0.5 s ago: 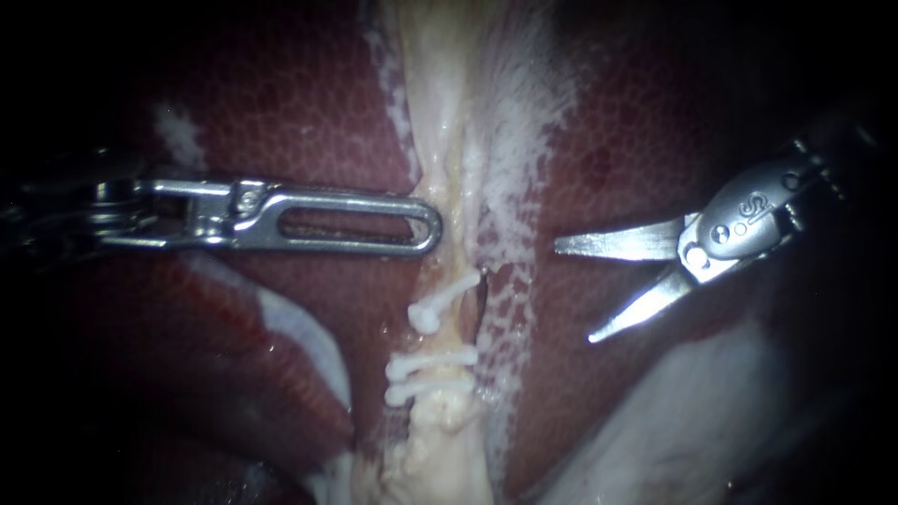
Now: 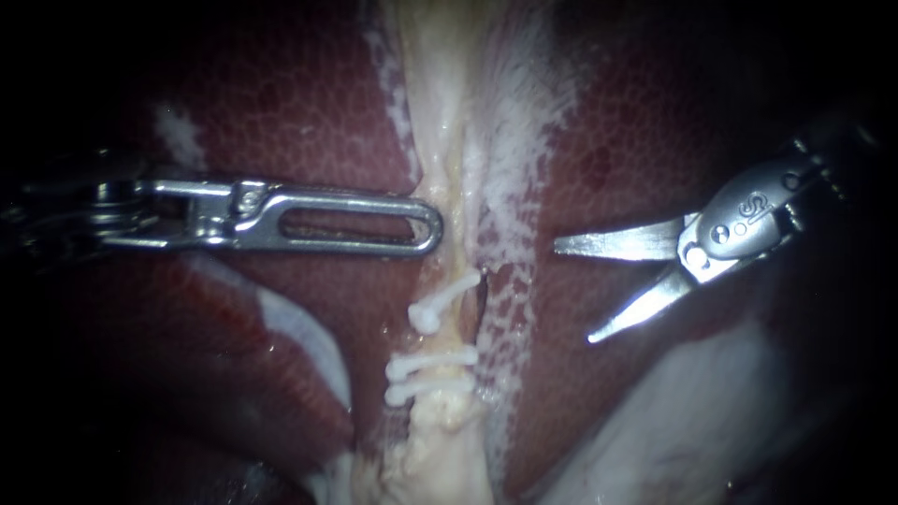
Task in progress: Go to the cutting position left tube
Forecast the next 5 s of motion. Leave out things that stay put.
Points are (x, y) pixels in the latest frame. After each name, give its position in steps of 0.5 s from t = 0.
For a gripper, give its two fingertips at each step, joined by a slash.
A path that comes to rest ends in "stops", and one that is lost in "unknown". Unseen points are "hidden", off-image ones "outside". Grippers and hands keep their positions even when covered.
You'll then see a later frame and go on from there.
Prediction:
pale tissue tube with three white clips: (443, 267) (430, 268) (417, 269) (404, 269) (391, 269) stops
left gripper: (443, 227)/(436, 222) (418, 221)/(411, 217) (393, 215)/(386, 212) (369, 210)/(362, 207) (349, 206)/(342, 205) stops
right gripper: (554, 245)/(588, 339) (528, 265)/(558, 355) (502, 285)/(529, 370) (474, 297)/(498, 379) (439, 283)/(464, 365) (431, 299)/(456, 379) (417, 309)/(434, 383) (414, 321)/(413, 394) (409, 320)/(396, 393) (404, 320)/(390, 393) (400, 321)/(385, 393)

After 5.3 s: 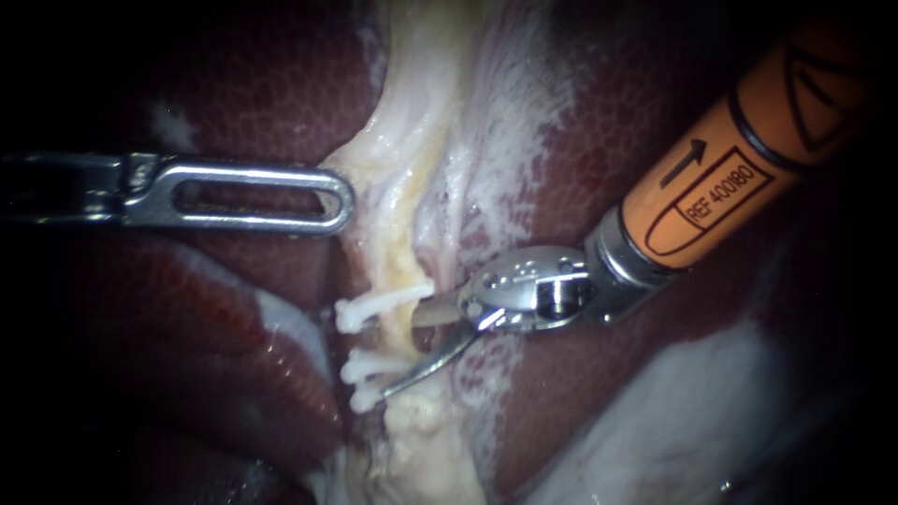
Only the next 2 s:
right gripper: (397, 321)/(382, 393) (395, 318)/(378, 385) (393, 315)/(374, 377) stops

